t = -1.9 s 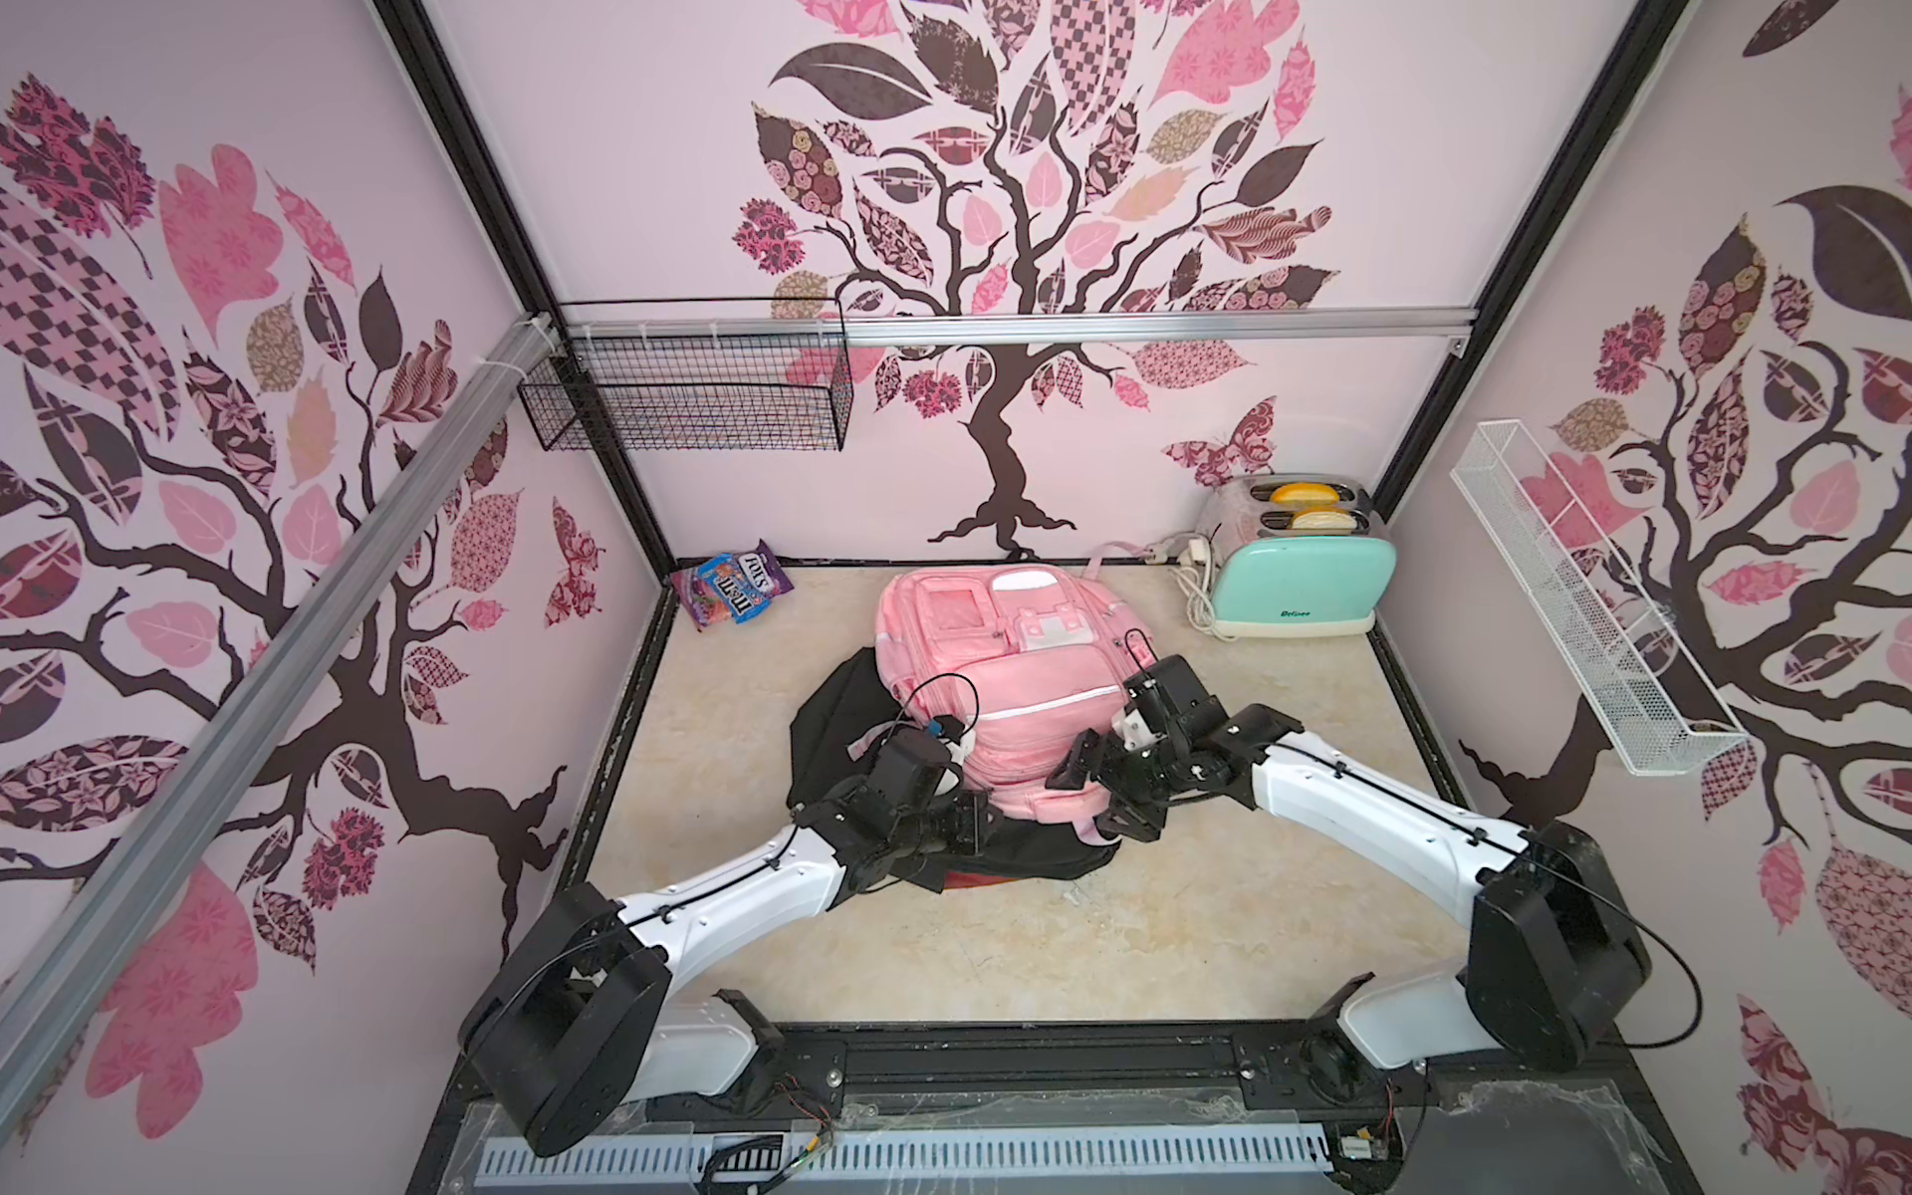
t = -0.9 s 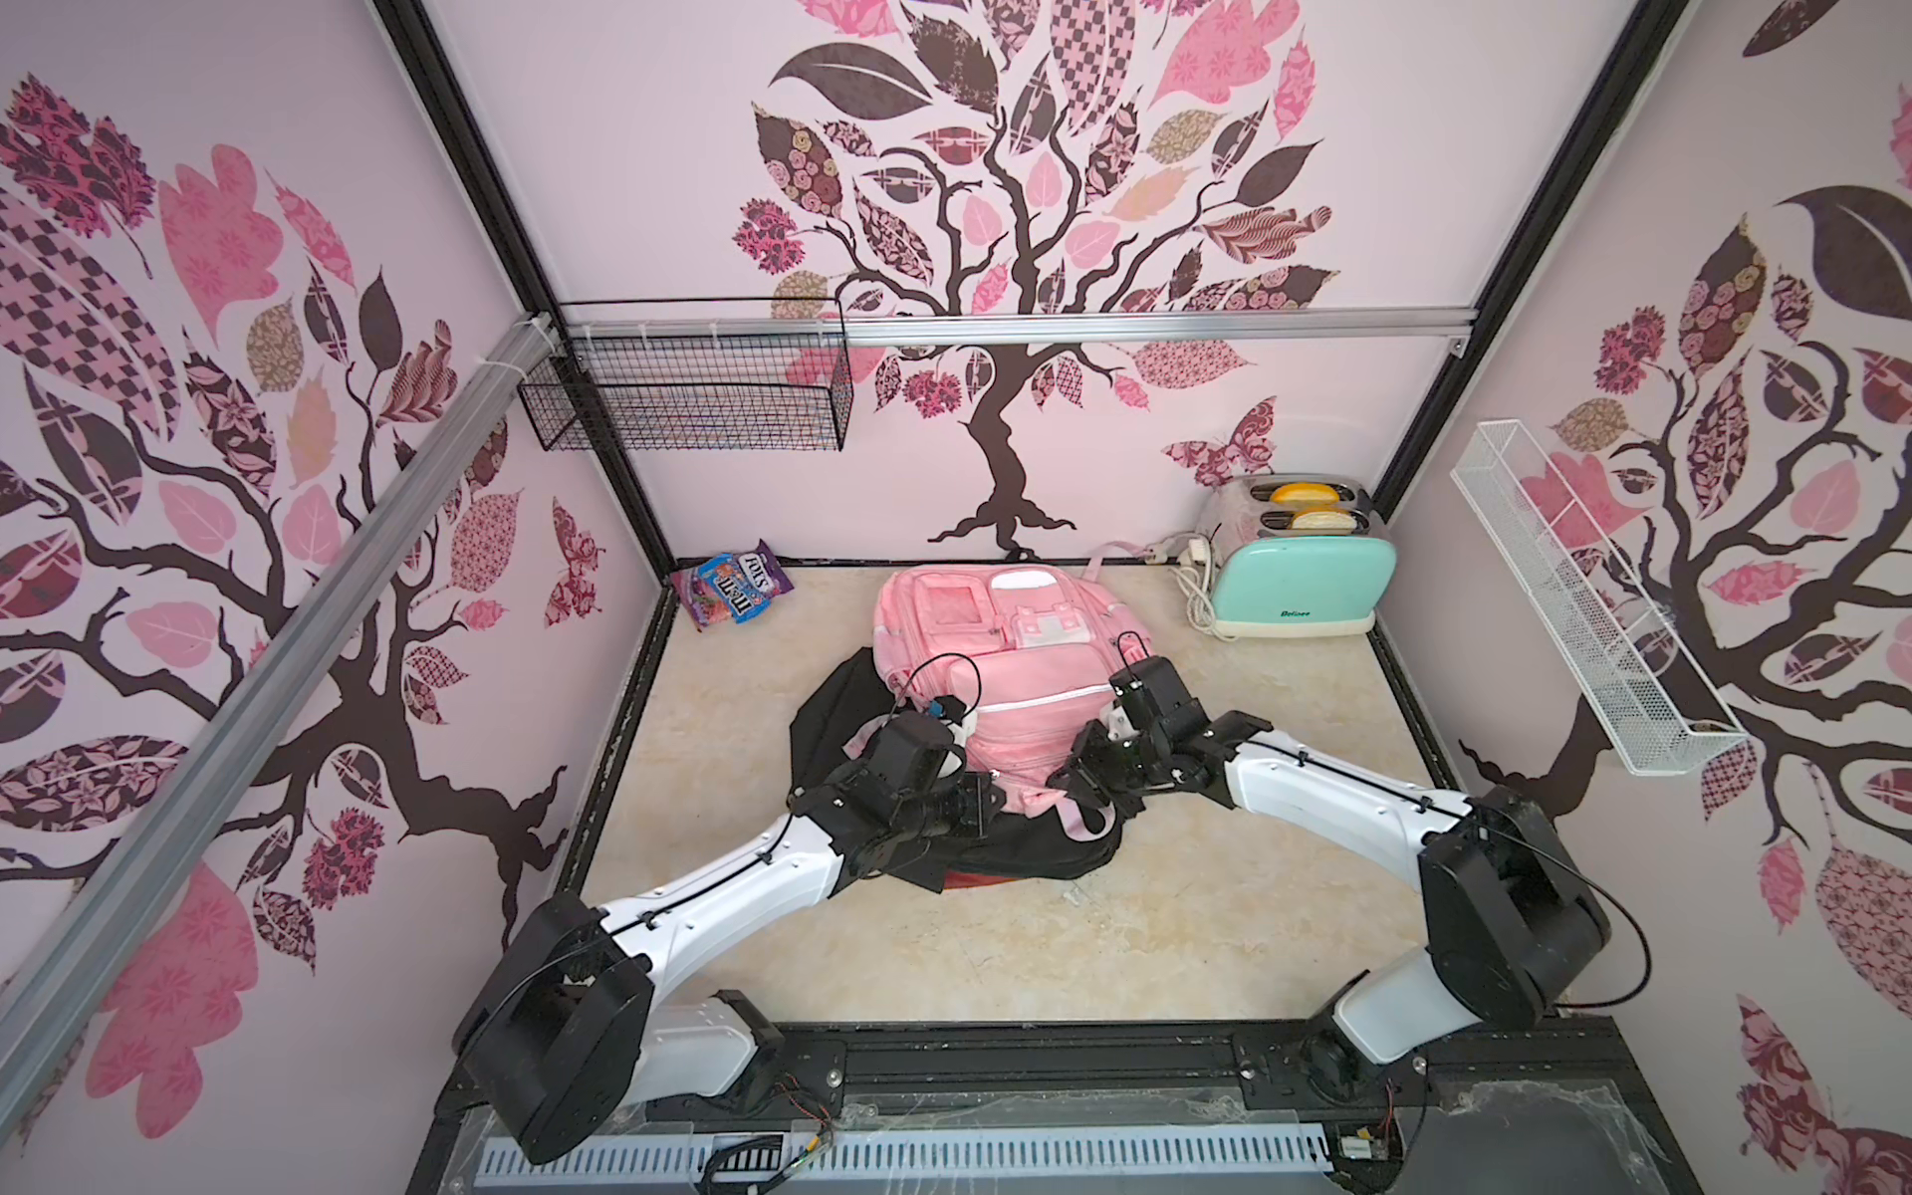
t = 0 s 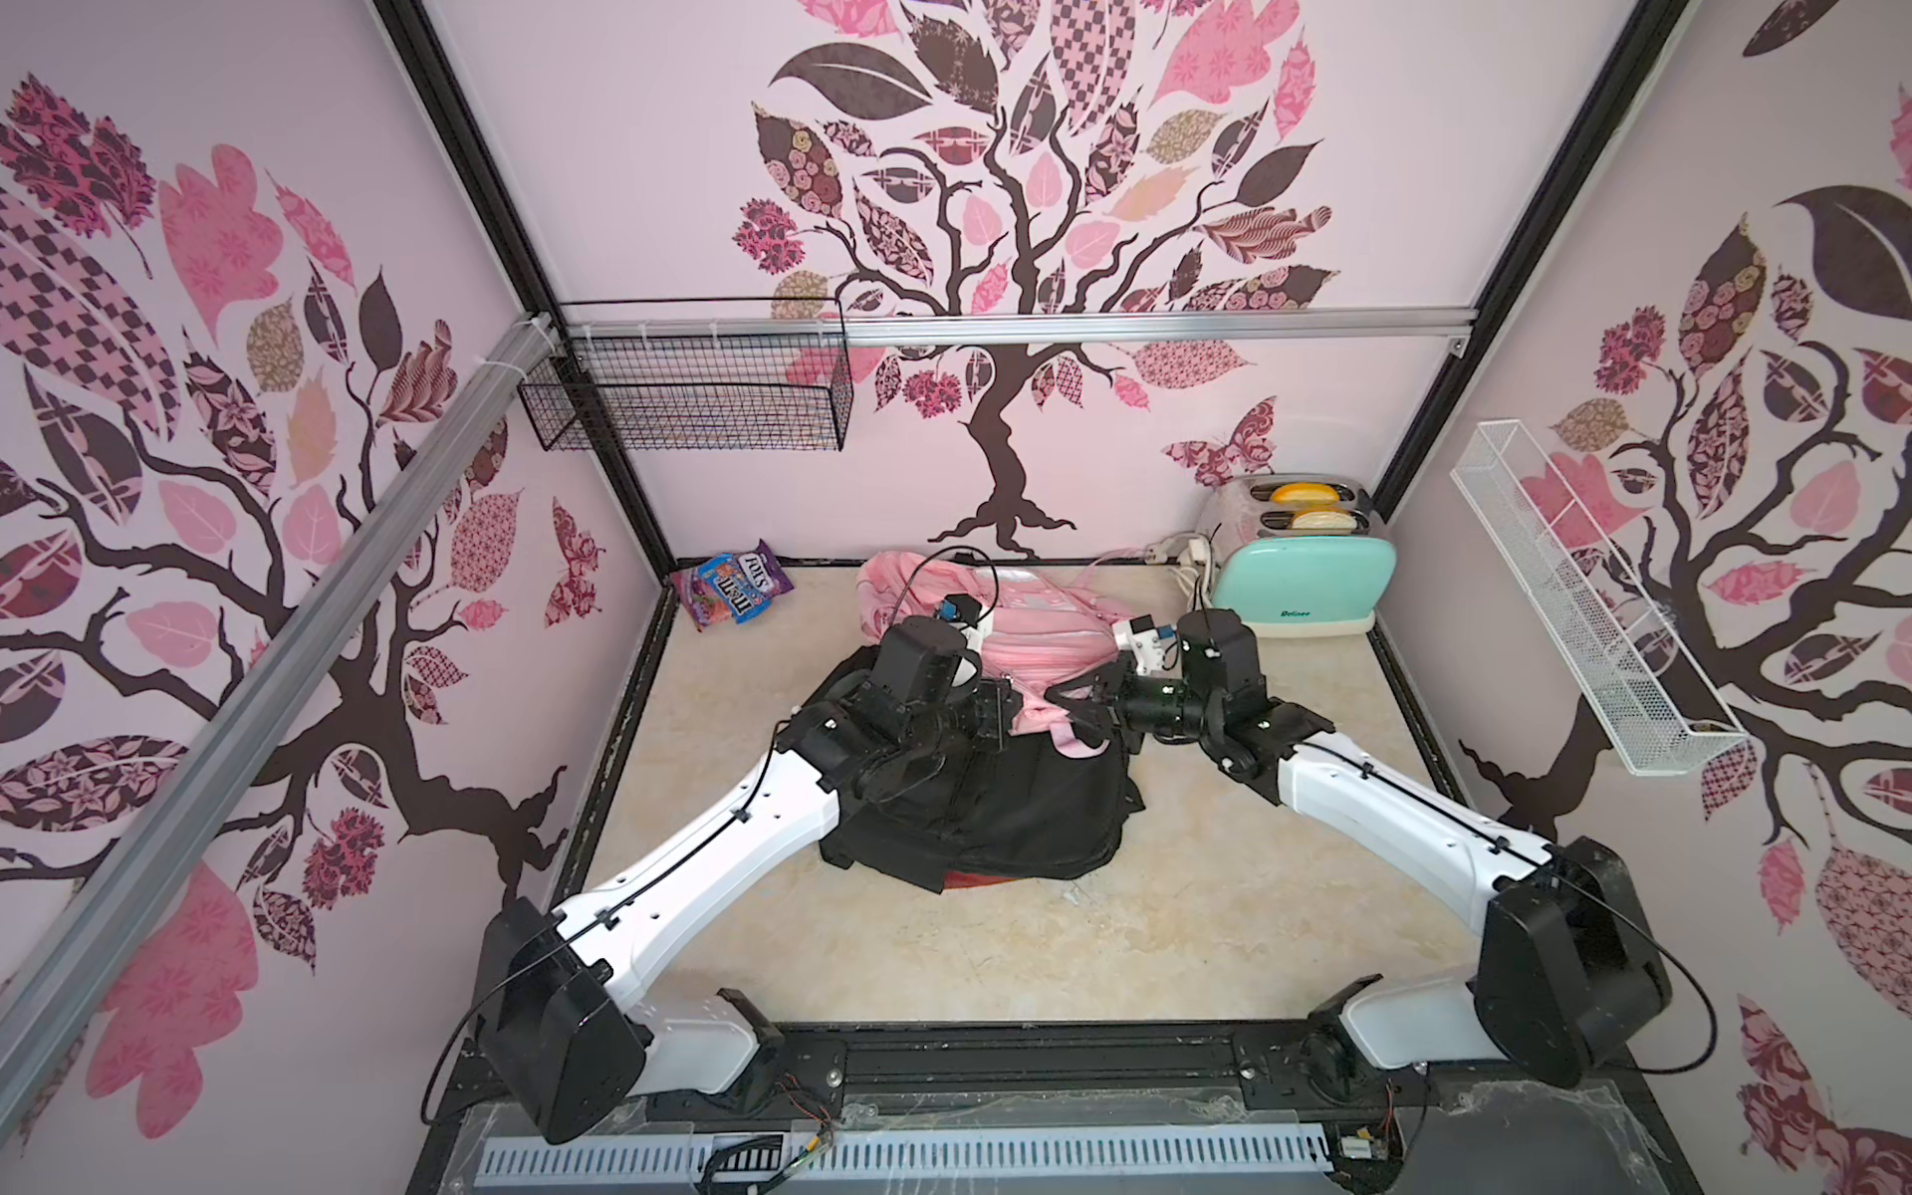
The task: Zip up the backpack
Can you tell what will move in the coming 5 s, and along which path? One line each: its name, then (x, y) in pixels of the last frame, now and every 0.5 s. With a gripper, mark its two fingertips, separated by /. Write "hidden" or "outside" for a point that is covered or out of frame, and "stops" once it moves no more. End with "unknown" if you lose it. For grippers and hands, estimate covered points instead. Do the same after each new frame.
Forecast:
pink backpack: (1004, 639) (1006, 663) (1012, 676) (1015, 680) (1017, 681) (1019, 681) (1019, 681) (1013, 679) stops
robot's left gripper: (1018, 701)/(1022, 702) (1025, 765)/(1030, 766) (1017, 792)/(1021, 792) (995, 798)/(999, 798) (994, 815)/(999, 815) (1008, 816)/(1012, 816) (1016, 820)/(1020, 821) (1025, 800)/(1029, 801) (1026, 795)/(1031, 795) (1017, 779)/(1021, 780) (999, 797)/(1002, 797)
robot's right gripper: (1043, 696)/(1045, 699) (1060, 735)/(1062, 738) (1076, 760)/(1080, 762) (1096, 765)/(1100, 767) (1093, 725)/(1147, 767) (1065, 769)/(1114, 825) (1041, 761)/(1084, 820) (1047, 775)/(1064, 799) (1059, 770)/(1061, 772) (1077, 752)/(1079, 753) (1086, 762)/(1088, 764)

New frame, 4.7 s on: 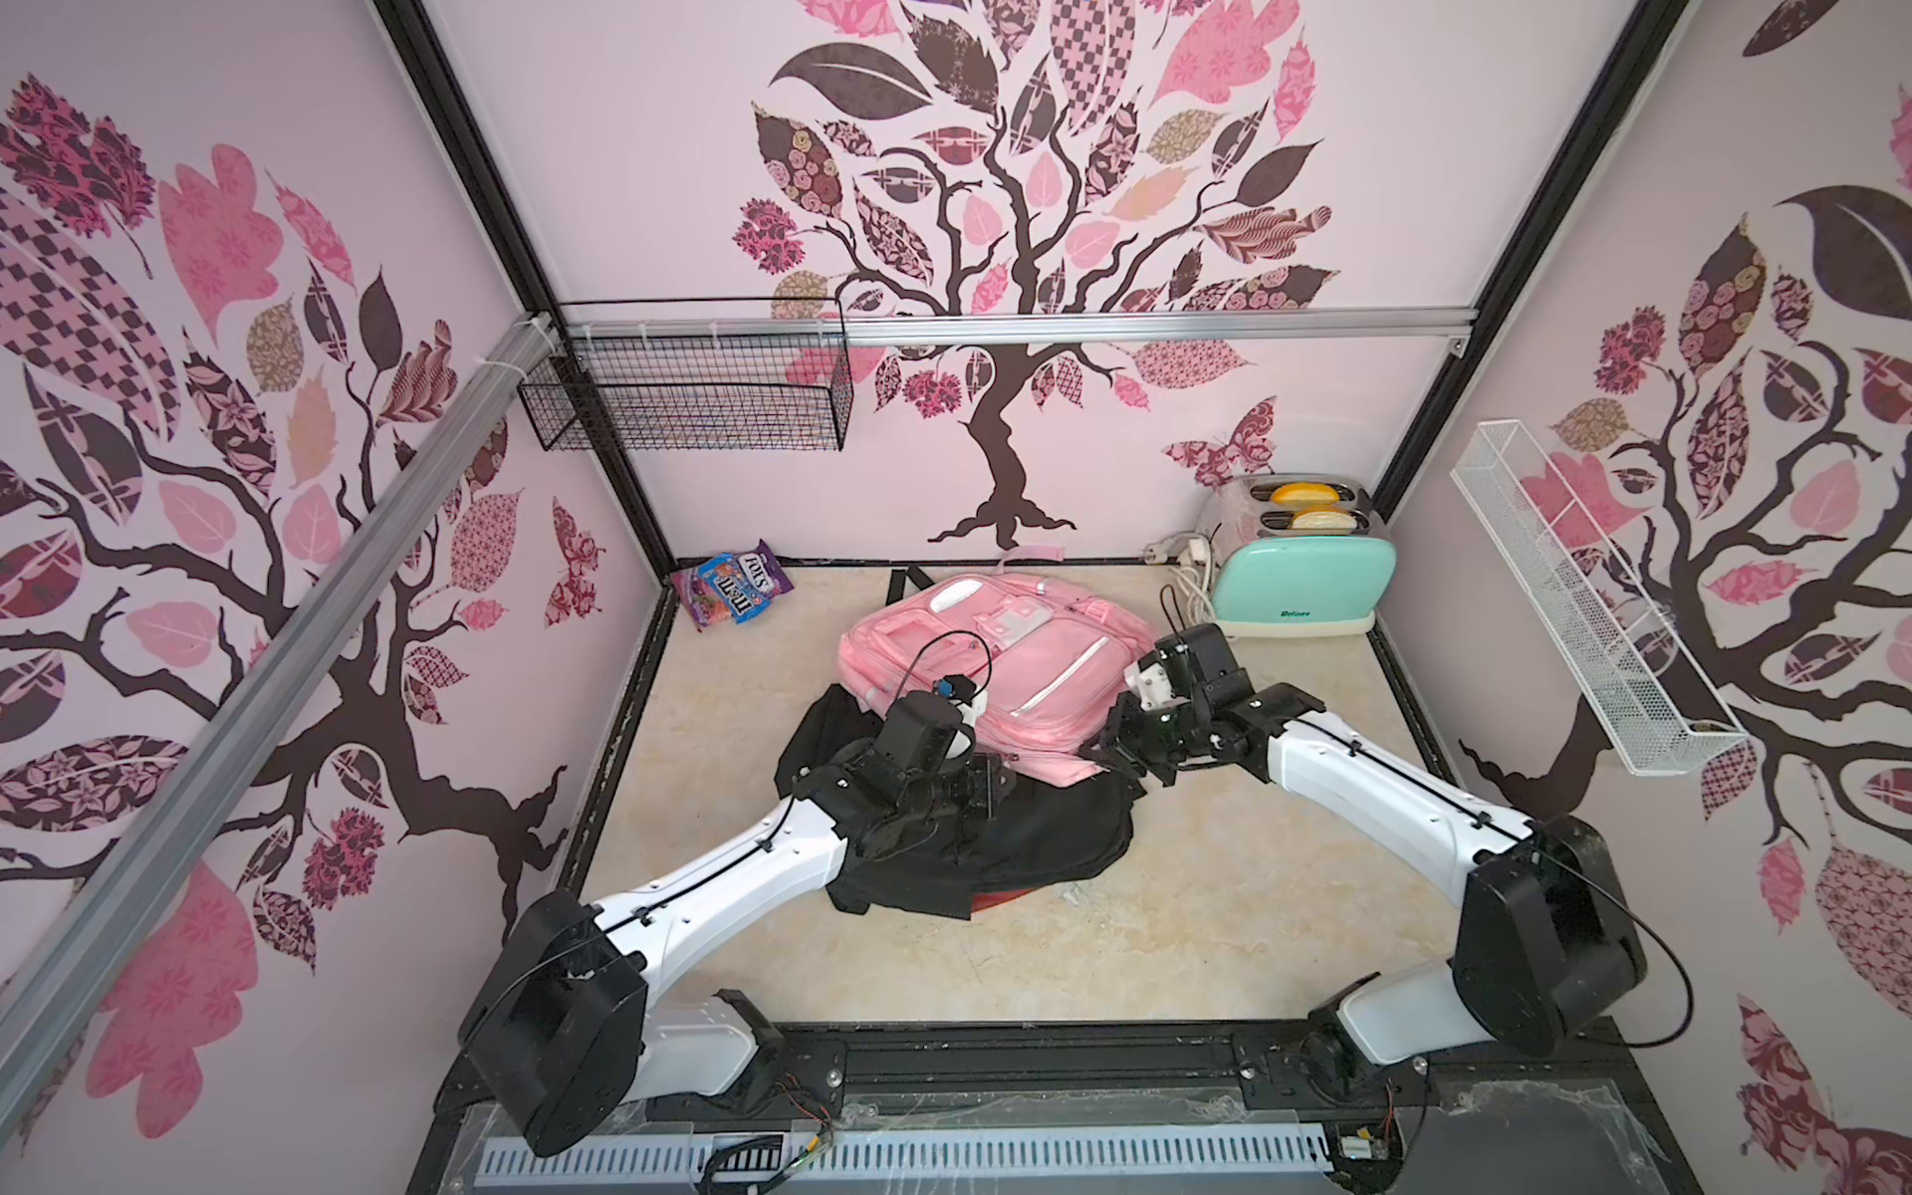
pink backpack: (998, 669) (1001, 675) (1004, 678) (1004, 678) (1004, 678) (1004, 678) (977, 663) (986, 651) (996, 639) (1003, 626) (1016, 630)
robot's left gripper: (1007, 779)/(1011, 779) (1001, 808)/(1005, 808) (1013, 813)/(1016, 813) (1024, 810)/(1028, 810) (1023, 814)/(1026, 814) (1020, 814)/(1023, 814) (1017, 773)/(1020, 773) (1017, 730)/(1021, 729) (1029, 674)/(1033, 674) (1022, 623)/(1027, 623) (999, 593)/(1004, 592)
robot's right gripper: (1082, 751)/(1083, 753) (1082, 763)/(1097, 775) (1063, 751)/(1105, 798) (1036, 768)/(1078, 817) (1033, 772)/(1074, 818) (1046, 785)/(1059, 797) (1031, 752)/(1035, 756) (1041, 723)/(1088, 754) (1069, 842)/(1125, 878) (1062, 842)/(1080, 857) (1075, 820)/(1076, 822)

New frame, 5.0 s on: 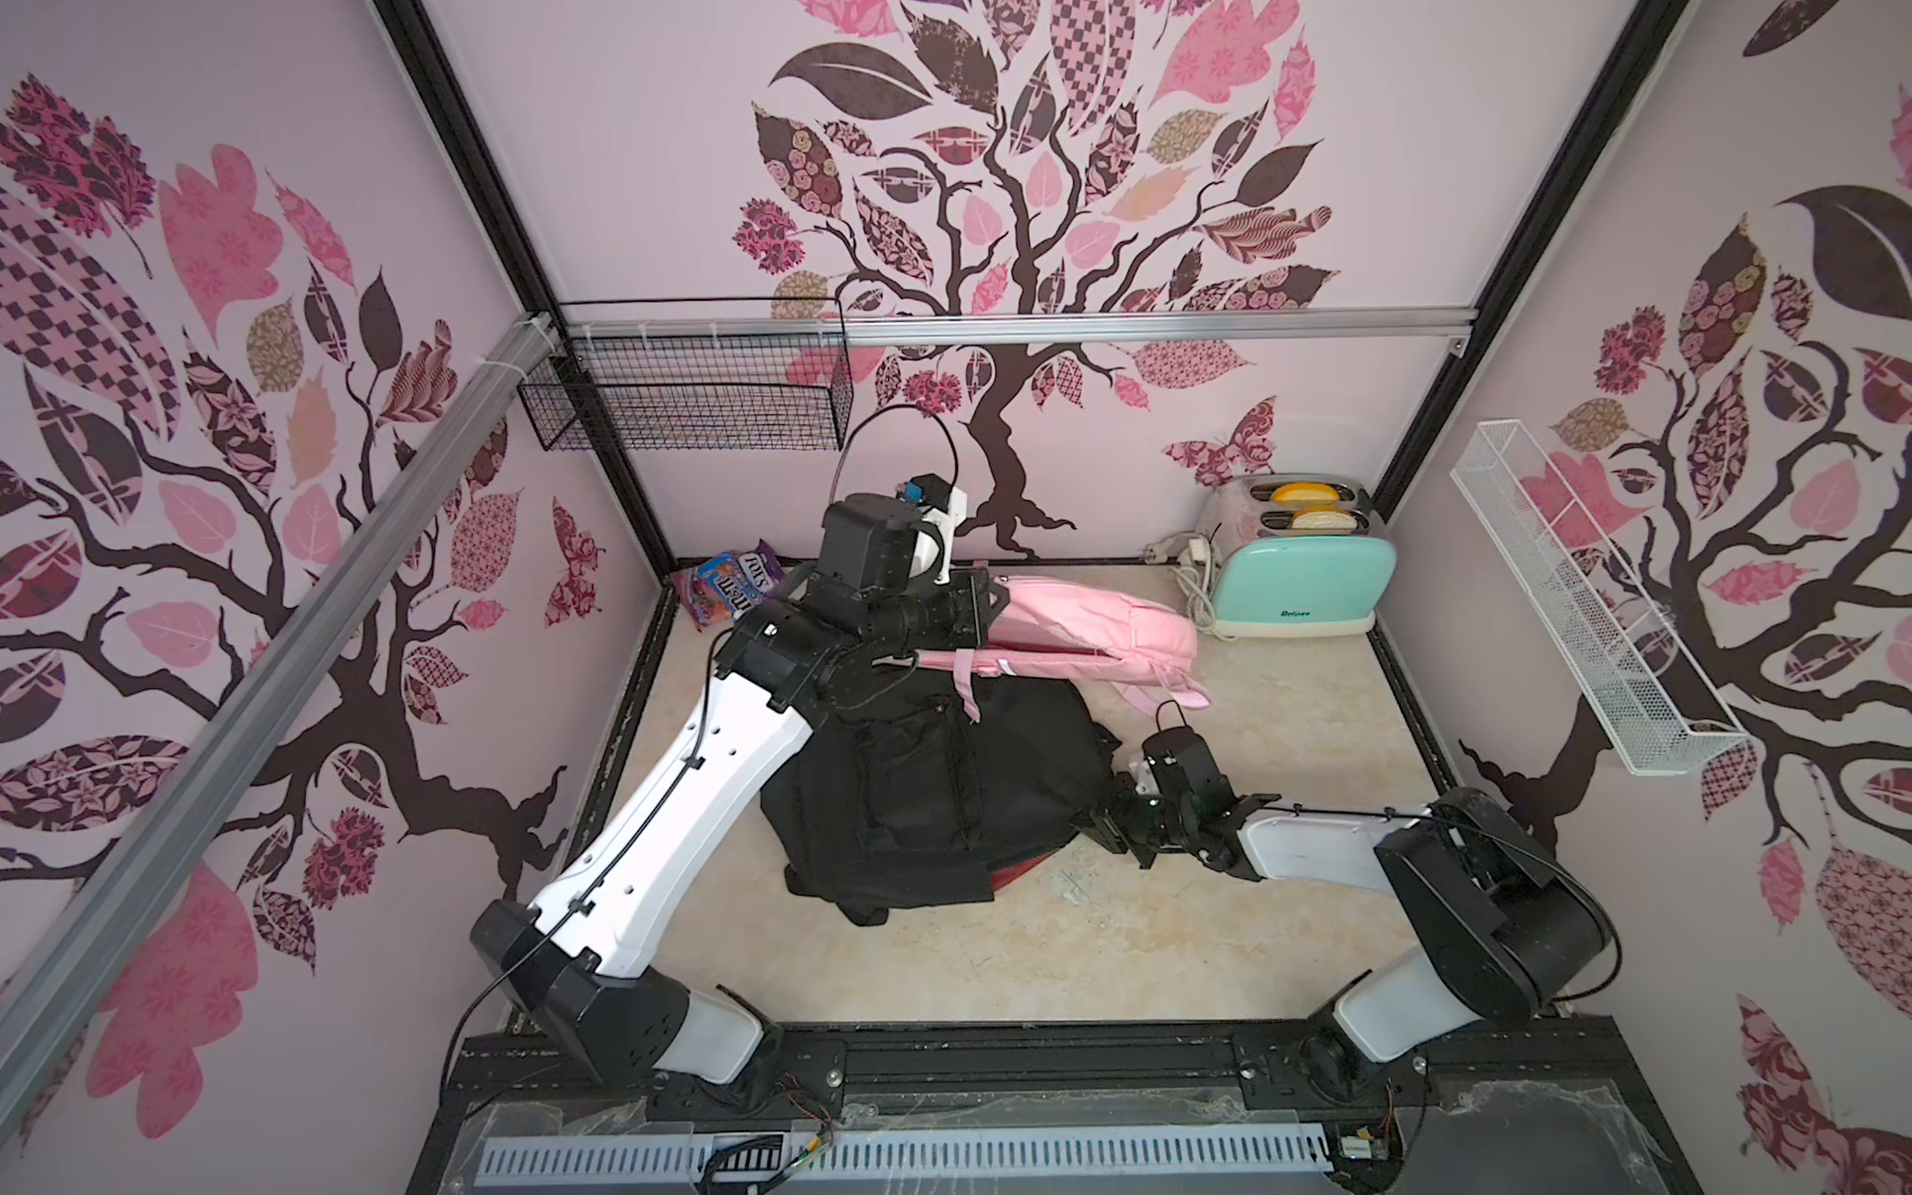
pink backpack: (1016, 630) (1005, 657) (989, 669) (991, 670) (995, 672) (995, 672) (986, 670) (977, 672) (984, 672) stops
black and red backpack: (929, 789) (950, 763) (954, 743) (946, 738) stops
robot's left gripper: (999, 593)/(1004, 592) (959, 684)/(964, 684) (971, 795)/(976, 796) (1017, 779)/(1021, 779) (1035, 782)/(1039, 782) (1041, 787)/(1044, 787) (1046, 785)/(1050, 785) (1044, 787)/(1048, 787) (1041, 782)/(1045, 782) (1005, 778)/(1009, 778) (971, 771)/(975, 771)
robot's right gripper: (1075, 820)/(1076, 822) (1095, 786)/(1096, 788) (1090, 717)/(1100, 732) (1137, 763)/(1173, 801) (1102, 747)/(1136, 787) (1065, 747)/(1096, 787) (1053, 746)/(1076, 778) (1061, 747)/(1066, 753) (1079, 747)/(1084, 752) (1088, 751)/(1093, 756) (1098, 749)/(1104, 755)

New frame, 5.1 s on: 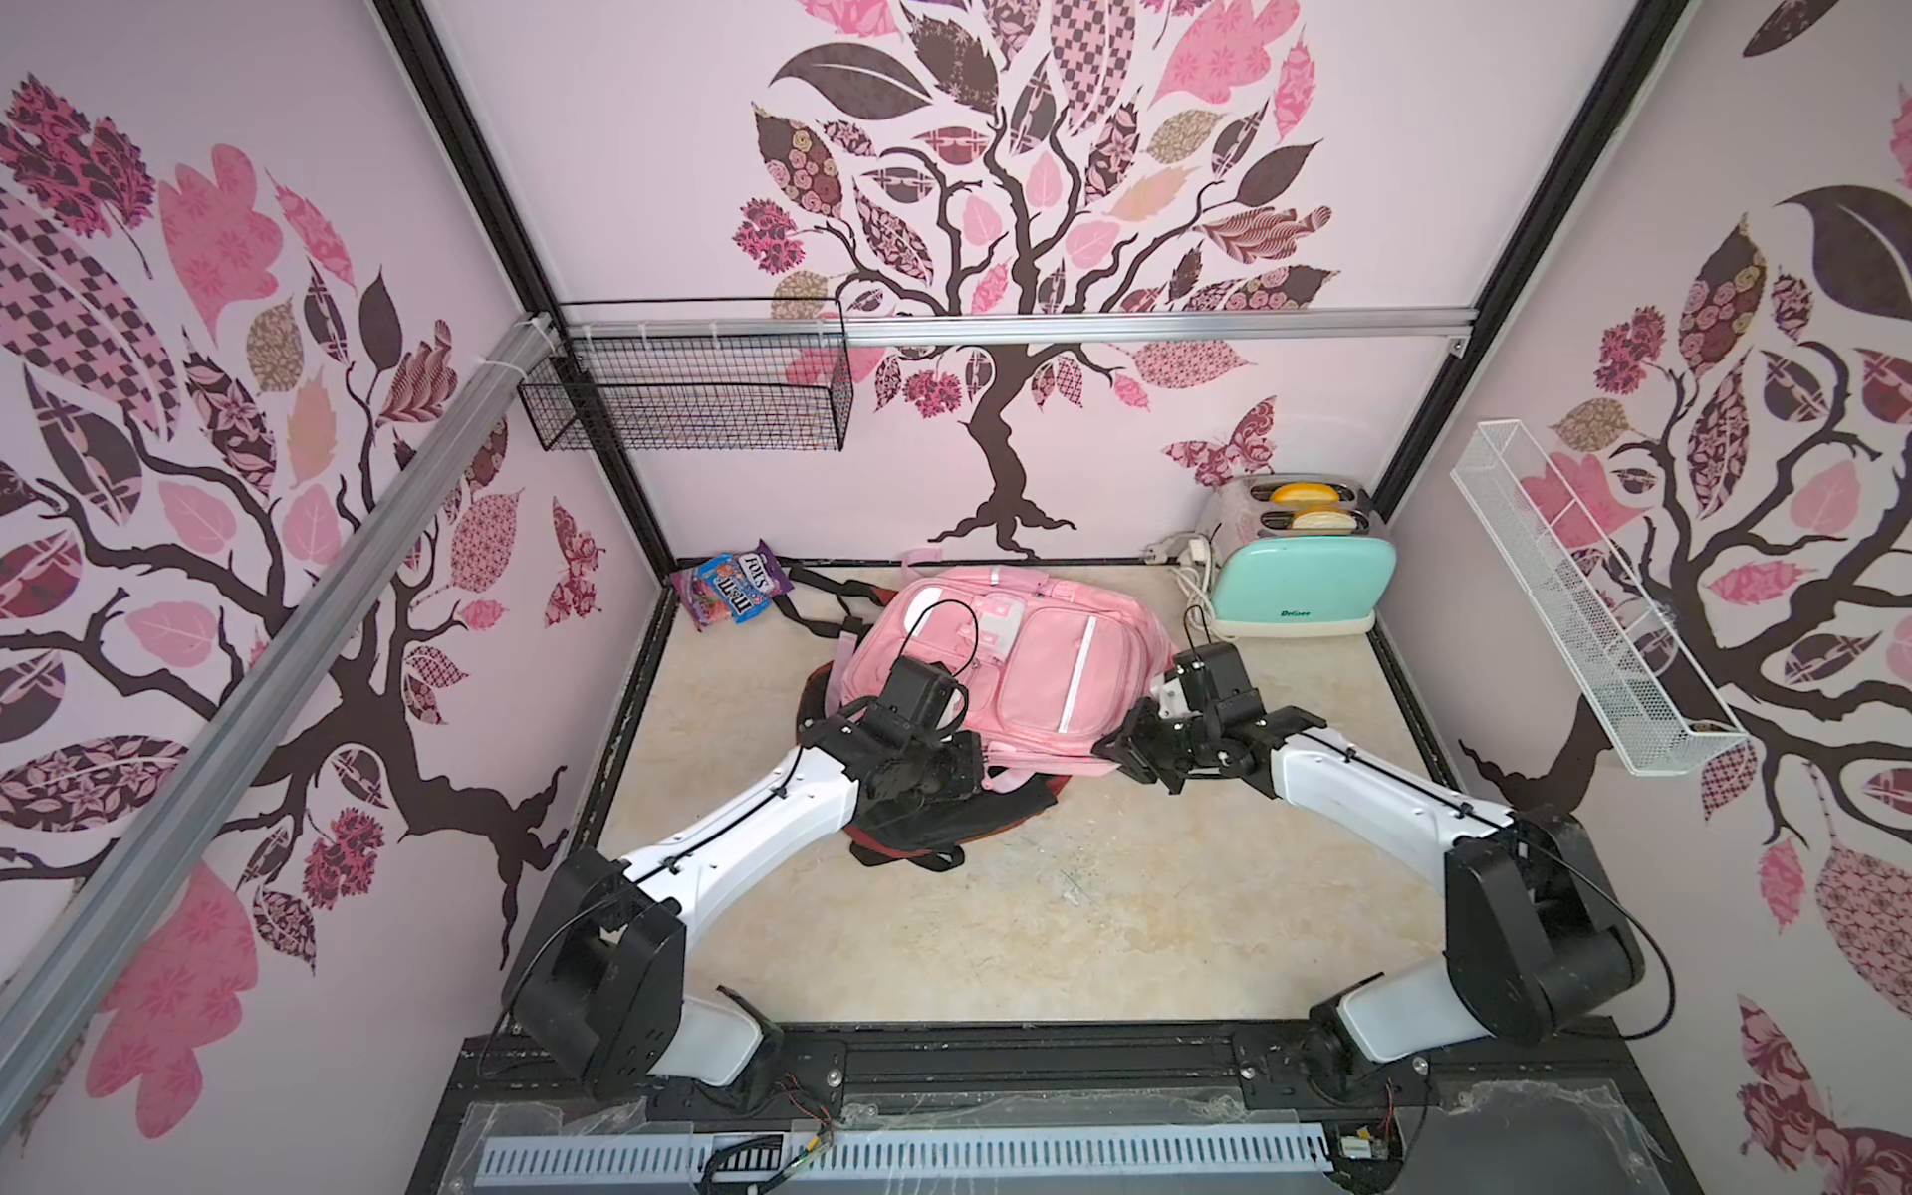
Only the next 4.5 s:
robot's left gripper: (971, 771)/(975, 770) (917, 745)/(984, 732) (817, 688)/(897, 667) (791, 682)/(873, 684) (701, 701)/(779, 688) (711, 732)/(780, 715) (750, 717)/(818, 713) stops
robot's right gripper: (1098, 749)/(1103, 755) (1117, 692)/(1167, 737) (1221, 659)/(1295, 690) (1218, 692)/(1298, 699) (1256, 715)/(1336, 733) (1284, 717)/(1365, 740) (1278, 732)/(1360, 754) (1247, 732)/(1324, 748) (1233, 688)/(1304, 697) (1222, 703)/(1292, 709)

